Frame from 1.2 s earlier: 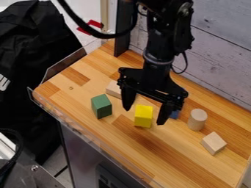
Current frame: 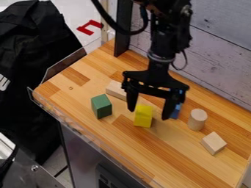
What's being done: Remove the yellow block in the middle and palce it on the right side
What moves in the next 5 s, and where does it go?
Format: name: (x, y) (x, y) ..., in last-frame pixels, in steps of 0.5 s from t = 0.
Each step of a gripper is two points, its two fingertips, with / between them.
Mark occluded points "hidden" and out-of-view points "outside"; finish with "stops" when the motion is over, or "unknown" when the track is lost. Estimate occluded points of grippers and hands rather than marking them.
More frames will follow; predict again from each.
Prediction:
yellow cube block: (143, 116) (143, 116) (143, 116) (142, 116) (143, 110) (148, 106) (160, 121) (174, 134) (173, 138) (168, 141) (166, 140)
black robot gripper: (131, 111)/(165, 119) (131, 112)/(164, 118) (129, 116)/(159, 120) (129, 120)/(152, 124) (131, 114)/(153, 119) (134, 110)/(158, 117) (147, 123)/(170, 133) (160, 134)/(182, 146) (159, 139)/(181, 150) (154, 142)/(177, 153) (152, 140)/(177, 153)

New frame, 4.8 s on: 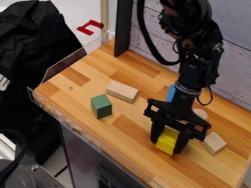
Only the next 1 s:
yellow cube block: (168, 141) (163, 138) (162, 138)
black robot gripper: (154, 142)/(176, 153) (149, 137)/(178, 153) (149, 108)/(183, 120)

